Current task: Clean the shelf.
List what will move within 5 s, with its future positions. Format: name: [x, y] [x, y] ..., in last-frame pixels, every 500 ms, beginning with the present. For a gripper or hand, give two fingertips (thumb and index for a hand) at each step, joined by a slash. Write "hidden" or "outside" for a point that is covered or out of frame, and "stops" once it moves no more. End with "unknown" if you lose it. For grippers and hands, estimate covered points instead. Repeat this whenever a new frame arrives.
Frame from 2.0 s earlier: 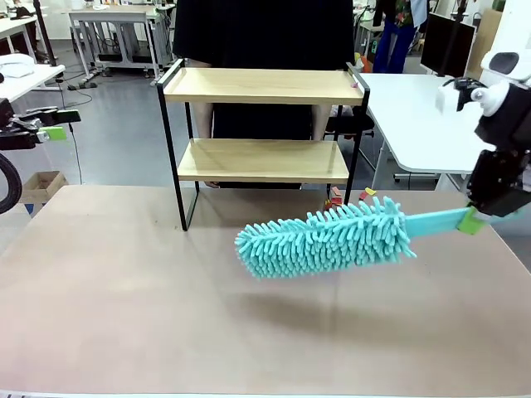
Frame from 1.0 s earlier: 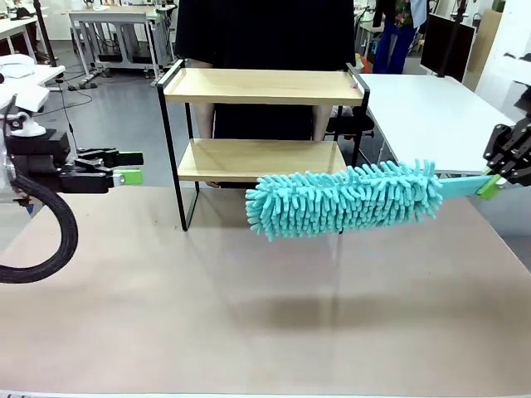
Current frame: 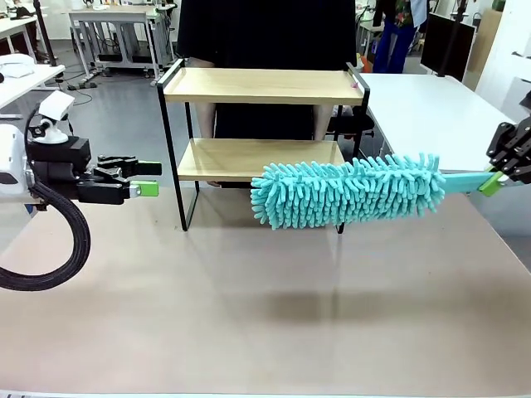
turquoise microfiber duster: [372, 191] [372, 191] [372, 191] [372, 191] [375, 194] [380, 198] [380, 202] [379, 206] [379, 206] [380, 207] [384, 209]
robot's left gripper: [158, 190]/[162, 169] [172, 189]/[179, 169] [218, 214]/[224, 190] [254, 221]/[263, 192] [288, 224]/[296, 196] [313, 230]/[319, 203] [322, 230]/[325, 212] [324, 221]/[325, 214] stops
robot's right gripper: [476, 189]/[480, 193] [476, 190]/[480, 193] [476, 190]/[480, 194] [476, 190]/[481, 194] [477, 190]/[482, 194] [482, 190]/[486, 194] [480, 192]/[485, 196] [481, 194]/[486, 198] [478, 190]/[491, 200] [475, 182]/[498, 200] [500, 117]/outside

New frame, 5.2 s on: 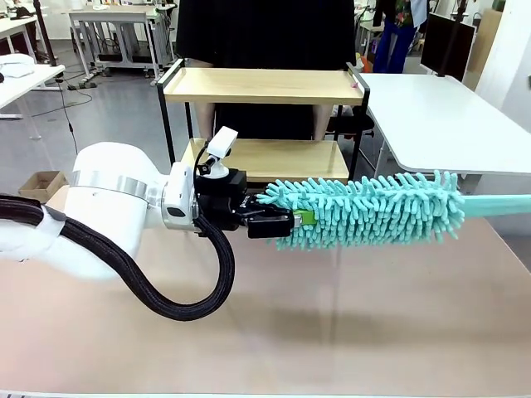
turquoise microfiber duster: [385, 210] [385, 211] [276, 129] [168, 48] [106, 25] [75, 41] [61, 70] [72, 109] [76, 116] [78, 119] [78, 119]
hand on the left: [216, 172]/[217, 185] [216, 172]/[217, 185] [215, 172]/[216, 185] [215, 172]/[216, 185] [215, 172]/[216, 185] [215, 172]/[216, 185] [215, 172]/[216, 185] [215, 172]/[216, 185] [215, 172]/[216, 185] [178, 157]/[185, 173] [118, 110]/[134, 138]
robot's left gripper: [322, 218]/[323, 212] [321, 217]/[322, 211] [271, 139]/[271, 134] [154, 25]/[153, 20] [37, 28]/[31, 25] [11, 36]/[2, 34] [40, 81]/[32, 80] [63, 119]/[55, 119] [68, 125]/[60, 124] stops

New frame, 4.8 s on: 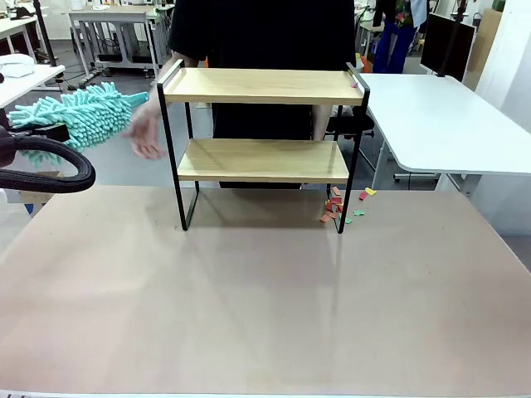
turquoise microfiber duster: [78, 119] [78, 119] [79, 119] [78, 117] [80, 119] [82, 120] [85, 117] [89, 110] [76, 117] [58, 128] hidden
hand on the left: [123, 134]/[139, 155] [115, 86]/[130, 120] [118, 90]/[134, 116] [118, 89]/[134, 113] [119, 89]/[135, 113] [119, 89]/[135, 113] [123, 87]/[138, 111] [128, 84]/[141, 108] [115, 92]/[125, 110] [98, 104]/[103, 114] [201, 124]/[205, 127]
hand on the right: [308, 170]/[306, 182] [308, 170]/[306, 182] [309, 170]/[307, 182] [310, 170]/[308, 182] [311, 170]/[309, 182] [312, 170]/[309, 182] [314, 170]/[312, 182] [320, 171]/[317, 184] [321, 172]/[318, 185] [320, 172]/[318, 186] [314, 172]/[311, 184]
robot's left gripper: [68, 126]/[60, 125] [68, 126]/[60, 125] [68, 125]/[60, 125] [71, 124]/[55, 123] [76, 123]/[43, 121] [46, 81]/[7, 86] outside outside stops

